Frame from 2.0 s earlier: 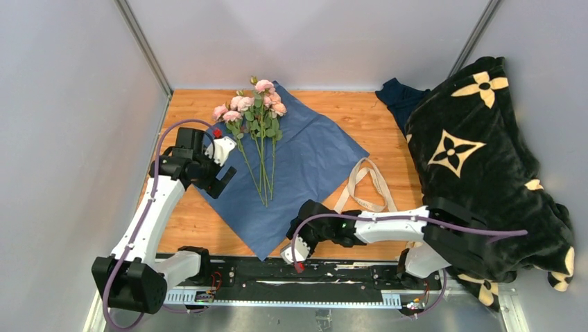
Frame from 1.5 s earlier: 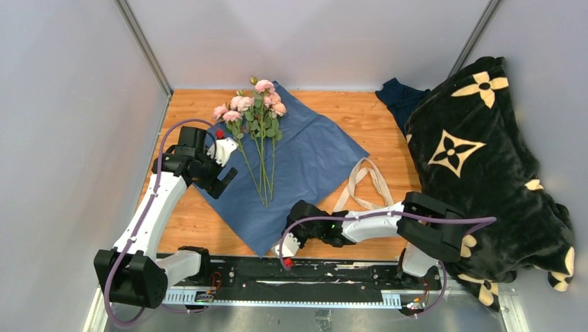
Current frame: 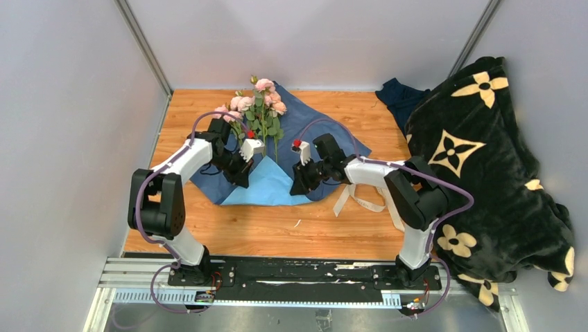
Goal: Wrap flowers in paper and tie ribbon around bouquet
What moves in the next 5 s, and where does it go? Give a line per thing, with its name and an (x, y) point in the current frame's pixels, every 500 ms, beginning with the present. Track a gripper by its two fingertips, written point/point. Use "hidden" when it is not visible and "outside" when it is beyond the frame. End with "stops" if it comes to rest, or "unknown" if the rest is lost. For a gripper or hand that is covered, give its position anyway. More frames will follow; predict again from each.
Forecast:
blue wrapping paper: (278, 157) (274, 154) (272, 153) (272, 153) (269, 154) (260, 157) (251, 159) (250, 160) (250, 160) (251, 161) (267, 161)
bunch of pink flowers: (255, 124) (255, 122) (254, 121) (254, 121) (251, 122) (240, 123) (230, 125) (229, 125) (229, 125) (230, 126) (247, 126)
robot's left gripper: (248, 186)/(249, 186) (246, 182)/(246, 182) (236, 171)/(243, 178) (249, 201)/(250, 202) (219, 201)/(219, 201) (187, 211)/(191, 214) (194, 197)/(201, 201) (196, 195)/(204, 199) (197, 195)/(206, 198) (197, 195)/(206, 198) (205, 194)/(213, 199)
robot's right gripper: (291, 193)/(295, 189) (289, 192)/(290, 191) (291, 198)/(291, 198) (291, 198)/(291, 198) (292, 199)/(292, 199) (293, 202)/(294, 202) (280, 192)/(288, 182) (259, 213)/(265, 202) (309, 161)/(322, 159) (306, 147)/(315, 145) (323, 161)/(323, 161)

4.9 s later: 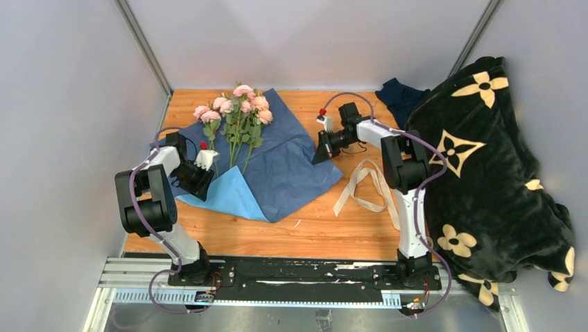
blue wrapping paper: (254, 163) (300, 154) (303, 150) (304, 150) (305, 149) (308, 149) (320, 151) (321, 151) (322, 151) (322, 151) (312, 154)
bunch of pink flowers: (234, 127) (280, 122) (285, 120) (287, 120) (289, 120) (294, 120) (315, 119) (315, 118) (315, 117) (315, 117) (300, 120)
robot's left gripper: (198, 195)/(207, 200) (250, 189)/(255, 196) (263, 186)/(268, 192) (264, 172)/(273, 181) (262, 144)/(274, 144) (283, 139)/(285, 139) (280, 142)/(293, 145) (243, 155)/(254, 164) (227, 173)/(236, 184) (254, 168)/(260, 189) (260, 188)/(260, 188)
robot's right gripper: (313, 162)/(313, 162) (363, 145)/(368, 145) (318, 157)/(327, 152) (309, 186)/(315, 184) (312, 189)/(312, 188) (312, 185)/(312, 185) (313, 180)/(313, 180) (320, 182)/(320, 182) stops

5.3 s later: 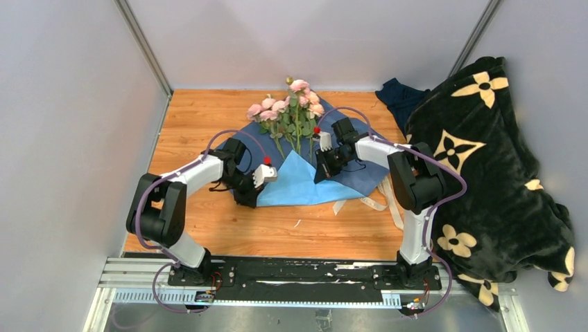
robot's left gripper: (256, 205)/(256, 207) (270, 175)/(274, 185) (271, 192)/(273, 199) (245, 199)/(248, 206) (276, 165)/(280, 174) (279, 180)/(284, 187) (280, 180)/(284, 188) (280, 180)/(284, 188) (280, 180)/(285, 188) (280, 176)/(285, 185) (296, 160)/(301, 170)
robot's right gripper: (316, 181)/(316, 181) (318, 182)/(318, 182) (318, 182)/(318, 182) (319, 182)/(319, 182) (319, 182)/(319, 182) (325, 167)/(333, 166) (342, 198)/(355, 203) (342, 193)/(353, 199) (349, 197)/(350, 197) (347, 182)/(347, 182) (348, 182)/(348, 182)

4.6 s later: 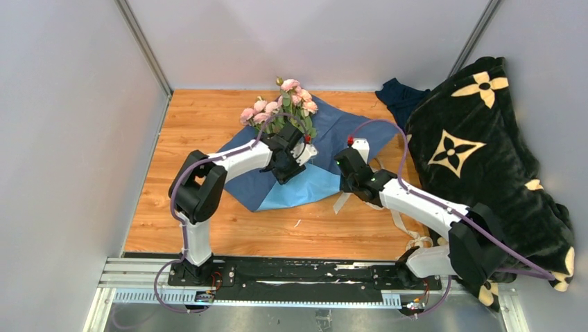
blue wrapping paper: (300, 154) (301, 153) (302, 152) (295, 153) (278, 157) (283, 155) (293, 154) (300, 153) (297, 151) (289, 148) (280, 148)
robot's left gripper: (280, 173)/(286, 182) (304, 170)/(309, 178) (312, 182)/(317, 188) (304, 170)/(310, 177) (286, 176)/(293, 182) (285, 176)/(292, 181) (285, 176)/(292, 181) (285, 175)/(292, 181) (285, 174)/(292, 180) (284, 167)/(291, 174) (256, 137)/(270, 143)
robot's right gripper: (347, 181)/(347, 181) (348, 182)/(348, 182) (348, 184)/(348, 184) (346, 181)/(346, 181) (319, 177)/(319, 177) (325, 175)/(336, 170) (322, 191)/(340, 192) (327, 184)/(337, 186) (333, 183)/(333, 183) (323, 184)/(323, 184) (310, 193)/(310, 193)

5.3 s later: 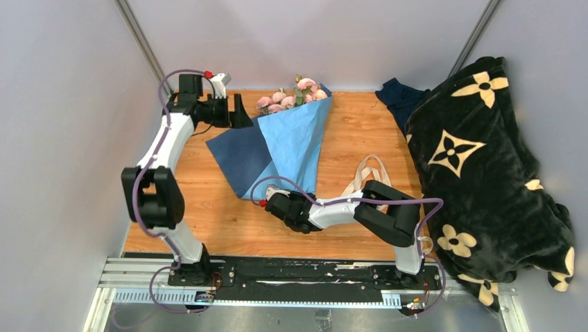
robot's left gripper: (236, 123)/(254, 124) (275, 155)/(282, 154) (269, 161)/(269, 161) (266, 164)/(266, 164) stops
robot's right gripper: (310, 193)/(310, 193) (310, 193)/(310, 193) (312, 199)/(314, 190) (298, 182)/(299, 181) (319, 199)/(319, 199) (290, 152)/(290, 152) (317, 115)/(317, 115) (332, 102)/(332, 102) (282, 181)/(282, 181) (300, 220)/(300, 220) (280, 181)/(280, 181)

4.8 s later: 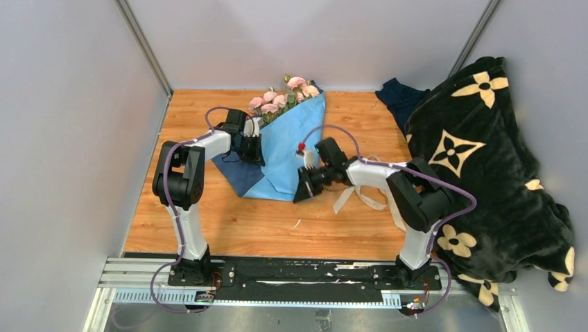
blue wrapping paper: (274, 149) (274, 149) (274, 149) (274, 149) (274, 149) (274, 149) (274, 149) (280, 149) (292, 147) (285, 147) (276, 148)
robot's left gripper: (264, 164)/(264, 164) (259, 162)/(263, 163) (282, 182)/(282, 183) (270, 193)/(270, 193) (251, 202)/(251, 202) (205, 168)/(217, 171) (227, 183)/(238, 176) (244, 171)/(244, 171) (292, 147)/(292, 147) (260, 151)/(266, 154) (263, 177)/(269, 191)
robot's right gripper: (294, 201)/(294, 201) (280, 186)/(280, 186) stops

